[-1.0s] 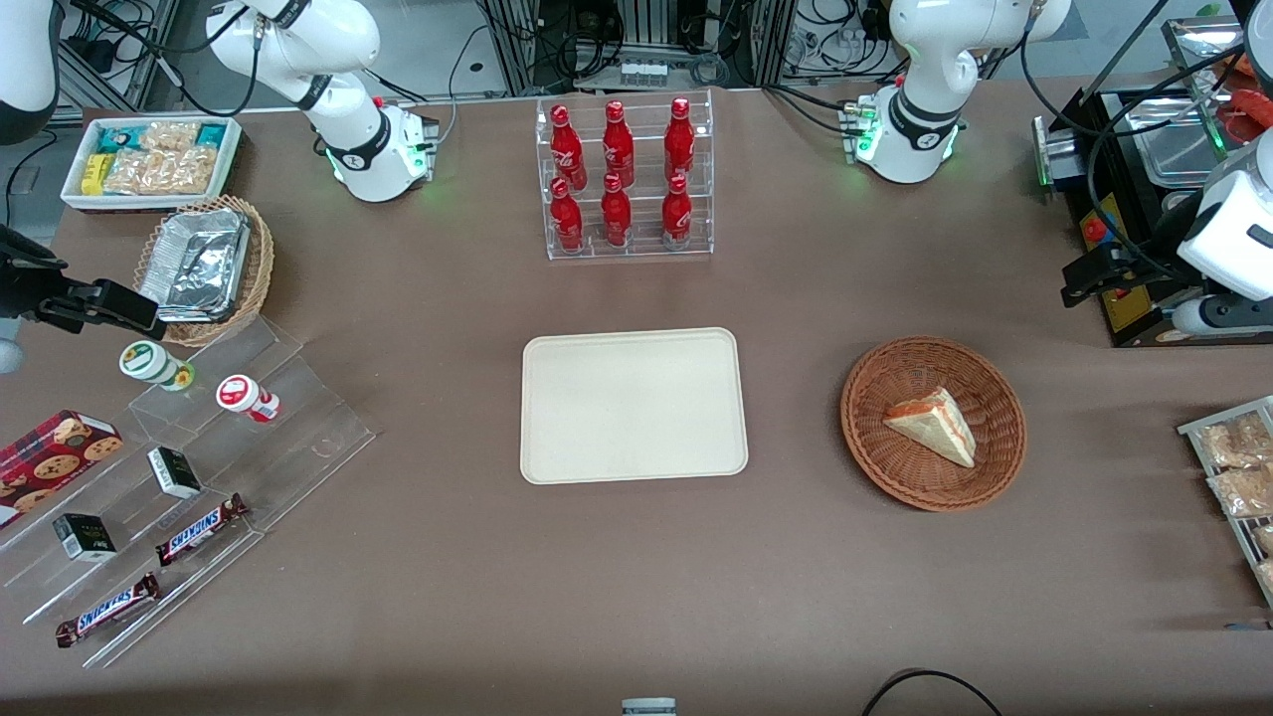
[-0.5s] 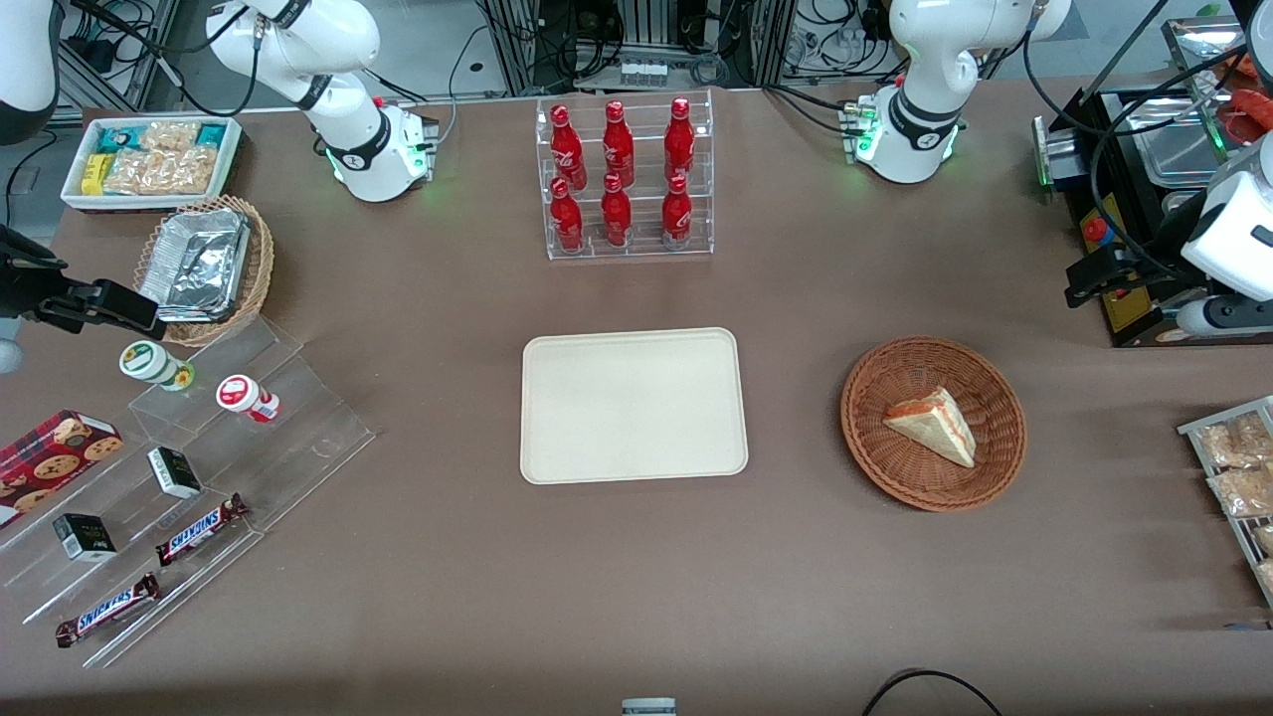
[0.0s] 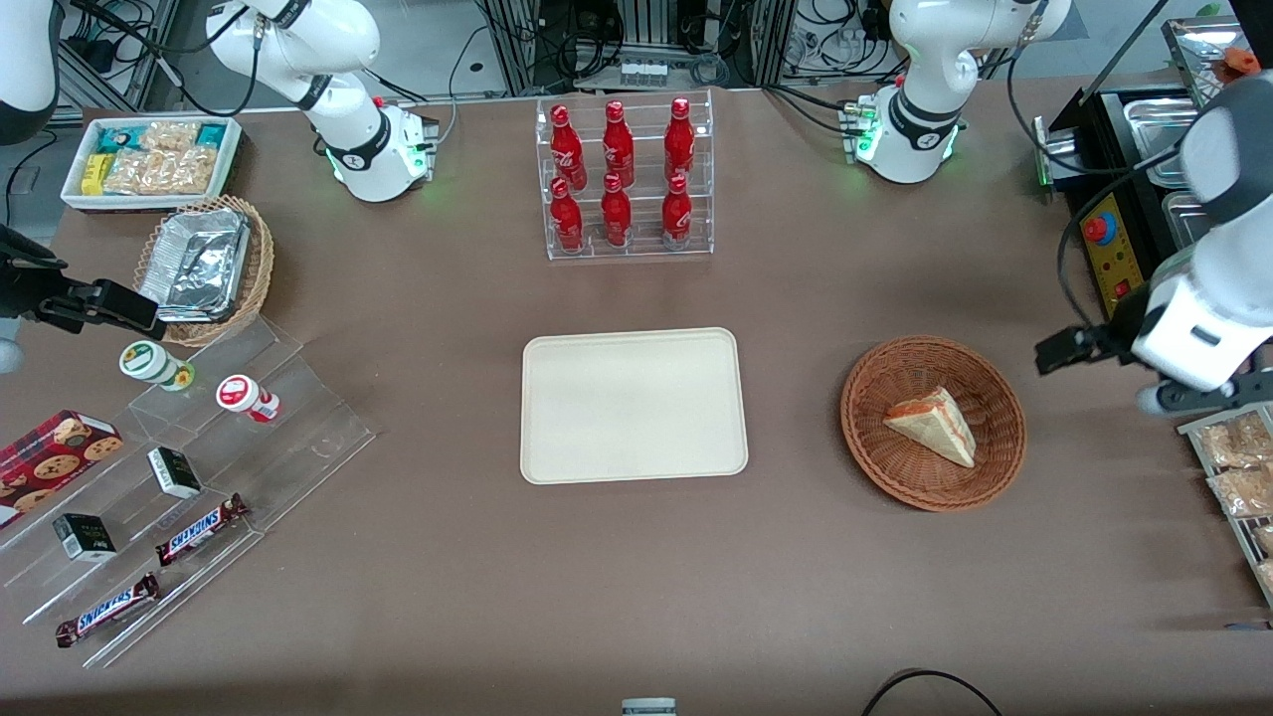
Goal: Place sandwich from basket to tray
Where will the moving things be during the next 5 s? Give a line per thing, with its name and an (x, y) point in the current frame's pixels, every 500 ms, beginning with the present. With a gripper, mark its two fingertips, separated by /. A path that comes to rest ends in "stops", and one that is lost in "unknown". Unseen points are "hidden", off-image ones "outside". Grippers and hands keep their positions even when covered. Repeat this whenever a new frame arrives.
triangular sandwich: (935, 424) (935, 424) (935, 424) (935, 424) (935, 425) (935, 427) (915, 424) (848, 418) (742, 406) (657, 398) (634, 394)
gripper: (1043, 366)/(1116, 356) (993, 415)/(1045, 385) (940, 423)/(975, 385) (932, 427)/(961, 388) (924, 433)/(951, 395) (930, 425)/(938, 413) (932, 412)/(938, 405) (840, 396)/(849, 392) (720, 373)/(729, 372) (653, 372)/(662, 372) (631, 371)/(640, 372)

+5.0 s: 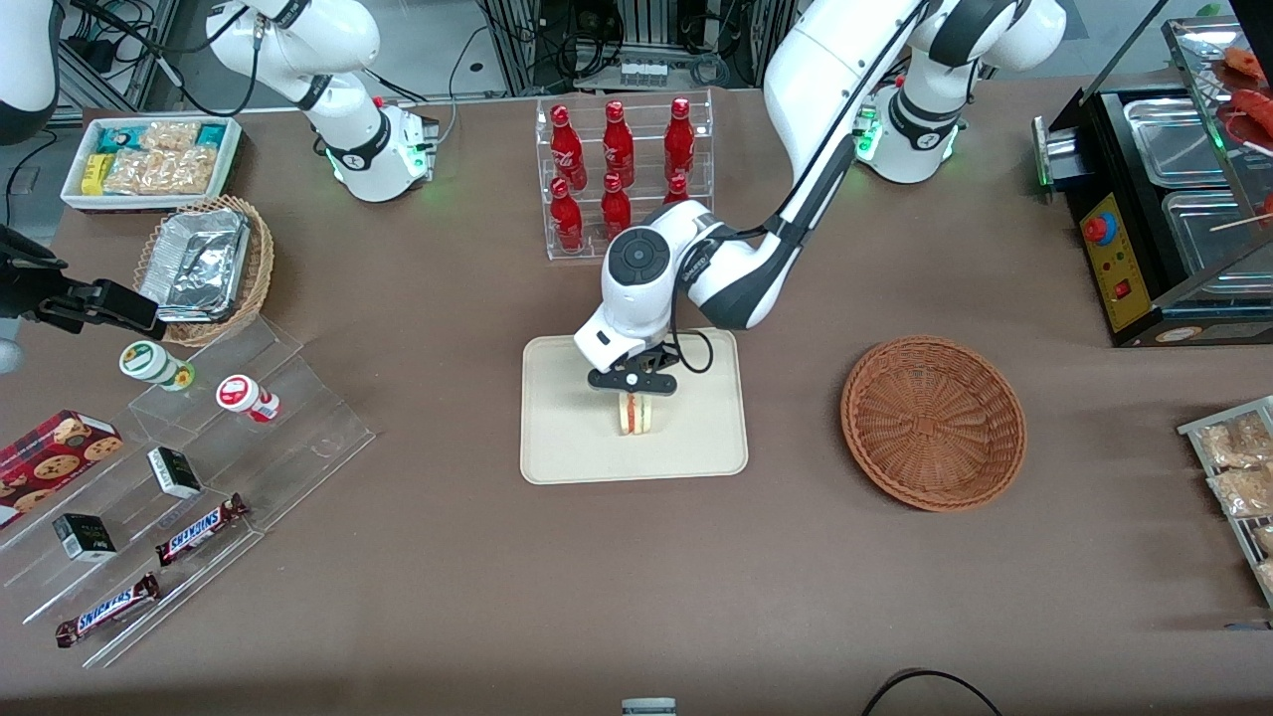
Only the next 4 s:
gripper: (631, 371)/(640, 372) (634, 375)/(643, 375) (614, 373)/(658, 376) (649, 361)/(710, 360) (789, 353)/(860, 349) (938, 329)/(1016, 329) (1041, 312)/(1122, 314) (1065, 299)/(1149, 300) (1061, 291)/(1146, 293)

